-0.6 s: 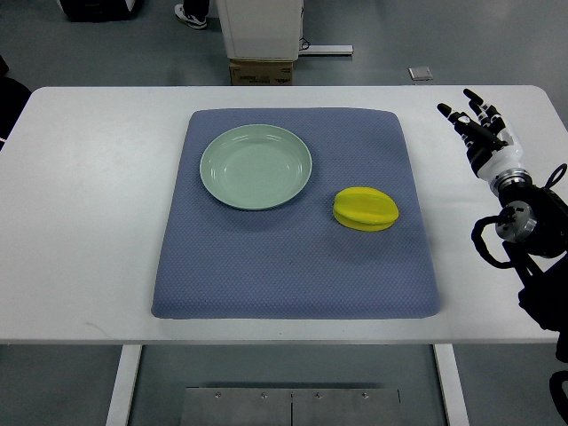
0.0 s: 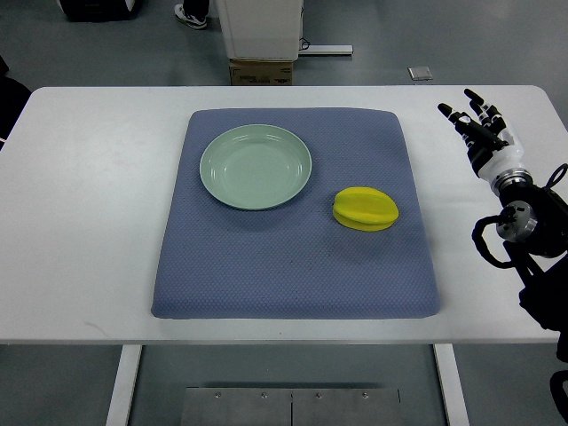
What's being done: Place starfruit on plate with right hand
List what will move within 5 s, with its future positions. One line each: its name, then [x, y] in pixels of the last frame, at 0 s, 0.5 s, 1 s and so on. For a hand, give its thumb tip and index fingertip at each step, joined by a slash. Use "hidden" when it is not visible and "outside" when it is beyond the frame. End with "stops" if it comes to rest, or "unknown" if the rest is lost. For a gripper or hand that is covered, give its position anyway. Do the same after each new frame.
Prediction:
right robot hand: [439, 106]/[465, 91] [440, 104]/[466, 89] [441, 103]/[467, 88] [440, 103]/[465, 88] [425, 113]/[450, 97] [389, 128]/[411, 97] [375, 158]/[387, 119] [368, 192]/[368, 147] [360, 226]/[349, 176] [362, 231]/[351, 183] [366, 231]/[358, 184]

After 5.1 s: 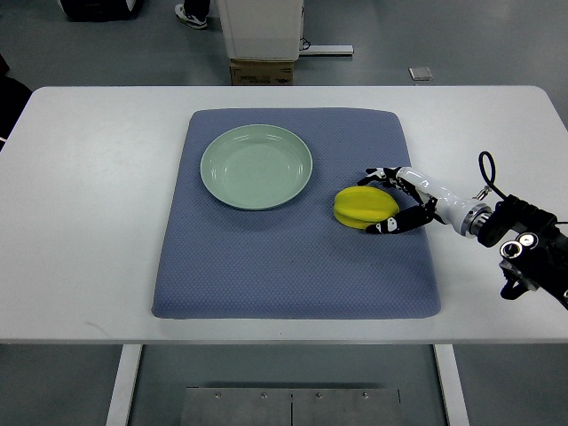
yellow starfruit: [367, 208] [366, 194] [365, 179] [358, 165] [320, 153] [278, 156] [278, 155] [283, 154] [282, 161] [280, 169] [280, 169]
right robot hand: [366, 230]/[358, 184] [367, 215]/[359, 172] [368, 200]/[361, 160] [363, 185]/[356, 148] [326, 174]/[318, 135] [285, 175]/[276, 136] [284, 173]/[277, 136] [289, 171]/[283, 134] [287, 176]/[279, 134] [289, 168]/[286, 124] [296, 146]/[302, 103]

